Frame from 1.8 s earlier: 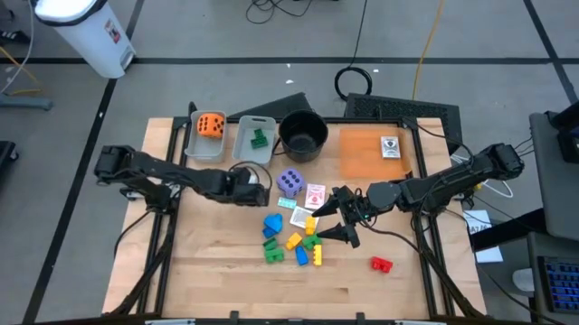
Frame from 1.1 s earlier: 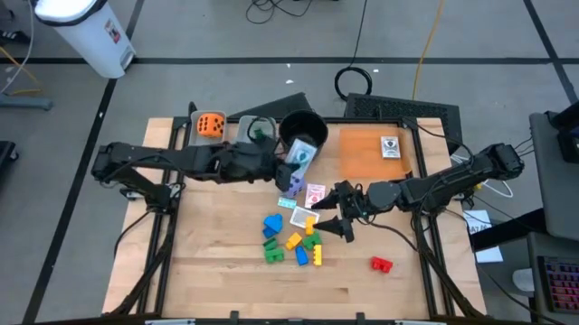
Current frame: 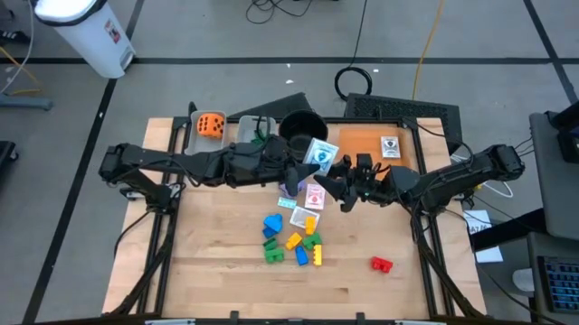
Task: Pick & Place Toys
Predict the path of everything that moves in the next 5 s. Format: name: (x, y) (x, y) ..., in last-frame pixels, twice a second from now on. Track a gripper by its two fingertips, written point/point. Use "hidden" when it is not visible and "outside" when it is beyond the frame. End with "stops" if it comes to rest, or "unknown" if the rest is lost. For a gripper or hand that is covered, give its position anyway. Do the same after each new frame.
blue playing card box: (320, 157) (321, 162) (321, 166) (313, 182) (308, 191) (308, 190) (308, 189) (308, 167) (308, 146) (311, 136) (313, 134)
robot's left gripper: (319, 162)/(320, 165) (320, 166)/(321, 169) (324, 161)/(324, 169) (316, 174)/(317, 181) (305, 186)/(306, 190) (305, 187)/(306, 189) (305, 182)/(305, 184) (304, 151)/(306, 152) (305, 133)/(308, 134) stops
robot's right gripper: (314, 176)/(314, 167) (314, 176)/(314, 172) (313, 181)/(313, 177) (308, 200)/(308, 197) (309, 207)/(309, 205) (309, 207)/(308, 204) (306, 186)/(306, 181) (306, 162)/(310, 149) (307, 149)/(317, 134) (303, 147)/(315, 130) (304, 147)/(316, 130)

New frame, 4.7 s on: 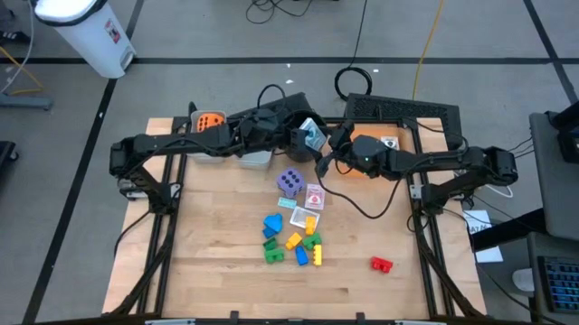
blue playing card box: (312, 135) (313, 134) (313, 133) (313, 133) (316, 131) (325, 125) (350, 112) (367, 111) (370, 127) hidden hidden
robot's left gripper: (306, 130)/(310, 131) (307, 129)/(310, 129) (307, 128)/(310, 129) (309, 127)/(312, 128) (308, 127)/(317, 129) (301, 112)/(309, 116) (277, 99)/(286, 106) (267, 102)/(276, 111) (273, 112)/(279, 122) (273, 112)/(279, 122) (273, 108)/(280, 117)
robot's right gripper: (304, 147)/(316, 130) (305, 146)/(317, 128) (306, 144)/(318, 128) (306, 143)/(319, 128) (307, 143)/(319, 127) (318, 132)/(332, 118) (341, 116)/(358, 106) (361, 118)/(379, 115) (365, 138)/(382, 137) (365, 147)/(382, 147) (364, 147)/(379, 146)

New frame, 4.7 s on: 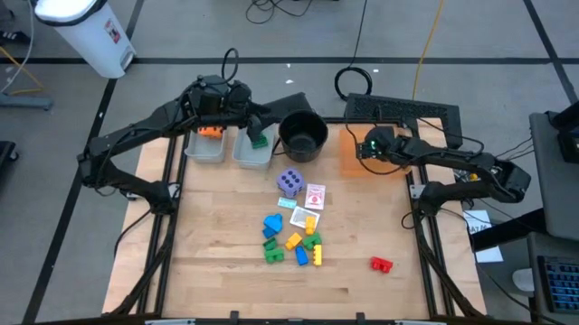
robot's right gripper: (365, 147)/(381, 147) (362, 150)/(377, 149) (361, 148)/(377, 148) (364, 146)/(379, 145) (363, 146)/(380, 145) (362, 144)/(378, 143) (363, 146)/(380, 145) (361, 145)/(378, 145) (361, 145)/(378, 144) (358, 135)/(375, 135) (337, 125)/(350, 123)

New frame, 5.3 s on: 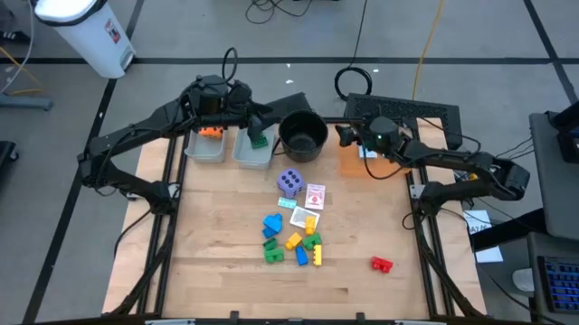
robot's left gripper: (274, 109)/(280, 118) (273, 108)/(280, 117) (273, 108)/(280, 117) (273, 109)/(280, 117) (273, 109)/(280, 117) (278, 123)/(281, 135) (276, 167)/(276, 181) (272, 191)/(278, 203) (276, 211)/(287, 219) (280, 204)/(286, 217) (284, 194)/(286, 208)
robot's right gripper: (336, 126)/(349, 124) (350, 140)/(366, 142) (347, 151)/(363, 153) (351, 150)/(367, 152) (350, 146)/(366, 147) (337, 142)/(352, 138) (322, 164)/(335, 153) (331, 196)/(339, 177) (337, 224)/(342, 206) stops

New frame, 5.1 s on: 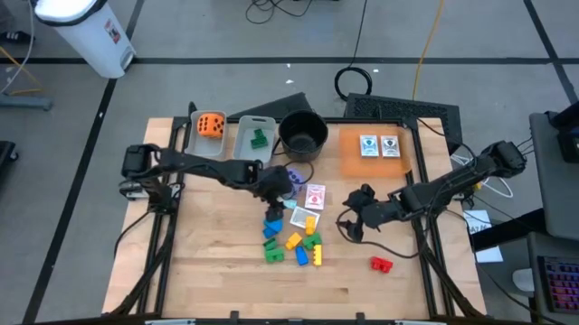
teal card box: (287, 203) (287, 203) (287, 203) (287, 203) (287, 203) (288, 204) (287, 202) (280, 189) (266, 171) (248, 150) (271, 165)
robot's left gripper: (285, 195)/(287, 209) (285, 199)/(286, 212) (286, 197)/(287, 211) (284, 197)/(285, 211) (282, 197)/(284, 211) (282, 203)/(284, 210) (278, 204)/(279, 211) (278, 188)/(280, 195) (261, 172)/(266, 178) (243, 154)/(249, 158) (268, 165)/(272, 171)
robot's right gripper: (336, 223)/(343, 205) (335, 219)/(343, 202) (335, 219)/(343, 202) (336, 219)/(343, 202) (336, 219)/(343, 202) (336, 219)/(343, 202) (335, 219)/(342, 202) (324, 213)/(332, 199) (320, 208)/(327, 195) (317, 205)/(324, 192) (313, 185)/(318, 181)

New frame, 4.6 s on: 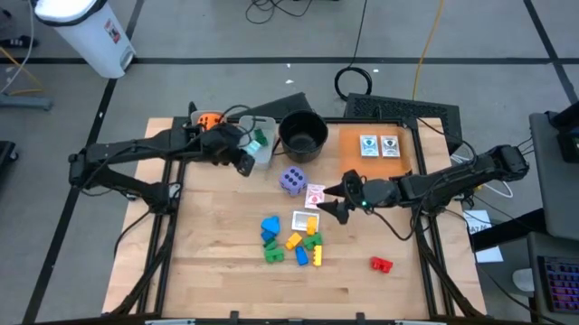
teal card box: (251, 149) (276, 169) (295, 182) (299, 185) (303, 188) (303, 188) (302, 188) (301, 186) (301, 183) (303, 179) (305, 175)
robot's left gripper: (247, 153)/(253, 157) (272, 171)/(277, 177) (288, 181)/(292, 189) (298, 184)/(300, 193) (298, 184)/(300, 193) (298, 184)/(300, 193) (298, 186)/(300, 198) (298, 187)/(300, 200) (291, 177)/(295, 187) (306, 173)/(308, 186) (309, 167)/(311, 181)
robot's right gripper: (317, 204)/(323, 192) (313, 181)/(318, 178) (309, 184)/(315, 185) (309, 182)/(313, 183) (308, 187)/(311, 188) (308, 187)/(310, 187) (309, 187)/(309, 187) (309, 186)/(309, 186) (308, 184)/(308, 184) (310, 177)/(310, 177) (311, 175)/(311, 175)

